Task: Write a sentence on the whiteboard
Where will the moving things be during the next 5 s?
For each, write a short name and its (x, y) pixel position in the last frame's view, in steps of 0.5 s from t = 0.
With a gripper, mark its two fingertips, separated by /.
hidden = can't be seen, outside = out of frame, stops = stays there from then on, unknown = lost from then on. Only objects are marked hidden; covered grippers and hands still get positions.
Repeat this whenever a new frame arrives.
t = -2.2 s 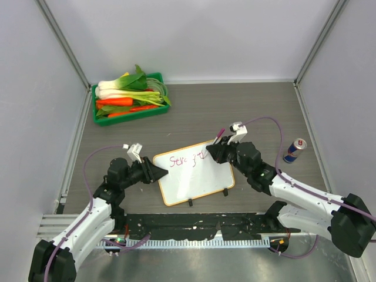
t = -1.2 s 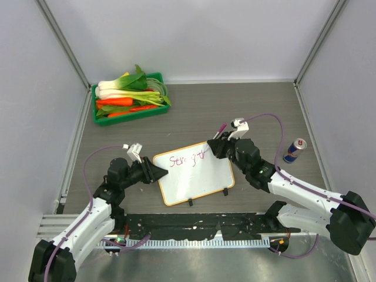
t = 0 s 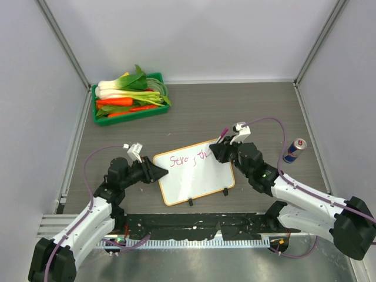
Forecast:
white marker with magenta cap: (217, 142) (217, 138) (217, 136) (217, 138) (216, 138) (217, 138) (219, 140) (218, 140) (218, 139) (218, 136) (218, 135)
robot's right gripper: (212, 145)/(214, 145) (212, 139)/(214, 139) (212, 139)/(214, 139) (212, 141)/(214, 141) (211, 141)/(213, 141) (212, 141)/(214, 141) (214, 143)/(216, 143) (214, 145)/(216, 145) (214, 142)/(216, 142) (214, 140)/(216, 140) (214, 138)/(216, 137)

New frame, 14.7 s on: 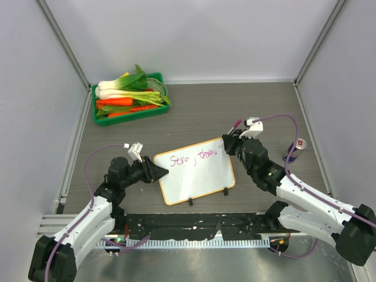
robot's right gripper: (225, 136)/(227, 136) (224, 137)/(226, 137) (223, 140)/(225, 140) (224, 141)/(226, 141) (224, 138)/(226, 138) (226, 143)/(228, 143) (223, 147)/(225, 147) (222, 138)/(224, 138) (230, 129)/(232, 129) (227, 130)/(229, 130) (227, 133)/(229, 133)

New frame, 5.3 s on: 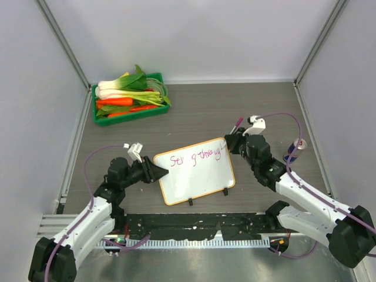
white marker with magenta cap: (232, 133) (232, 133) (231, 132) (233, 131) (235, 135) (236, 137) (233, 133) (227, 130) (217, 128) (214, 126) (210, 125)
robot's left gripper: (164, 170)/(167, 170) (164, 170)/(167, 170) (164, 170)/(167, 170) (164, 170)/(167, 170) (164, 170)/(167, 170) (164, 170)/(167, 170) (155, 167)/(165, 167) (146, 141)/(159, 141) (189, 141)/(198, 146) (204, 145)/(205, 146) (199, 144)/(200, 144)
robot's right gripper: (227, 136)/(229, 137) (228, 140)/(230, 140) (227, 136)/(229, 137) (229, 134)/(231, 135) (231, 138)/(233, 138) (231, 141)/(233, 141) (228, 137)/(230, 137) (218, 136)/(220, 135) (206, 135)/(208, 135) (204, 135)/(205, 134) (201, 133)/(208, 133)

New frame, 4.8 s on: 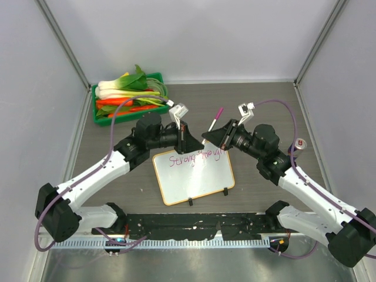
white marker with magenta cap: (213, 126) (205, 123) (208, 129) (210, 135) (209, 134) (210, 135) (211, 136) (213, 137) (213, 138) stops
robot's left gripper: (203, 146)/(203, 146) (195, 143)/(195, 143) (195, 152)/(195, 153) (194, 155)/(195, 155) (194, 155)/(195, 155) (184, 152)/(193, 162) (160, 166)/(175, 170) (148, 173)/(163, 172) (159, 172)/(169, 169) (168, 173)/(171, 172) (172, 171)/(173, 171)
robot's right gripper: (204, 134)/(205, 134) (201, 136)/(209, 132) (198, 144)/(199, 140) (198, 147)/(198, 144) (197, 147)/(197, 147) (197, 145)/(198, 144) (203, 141)/(204, 140) (204, 145)/(205, 144) (205, 147)/(206, 146) stops

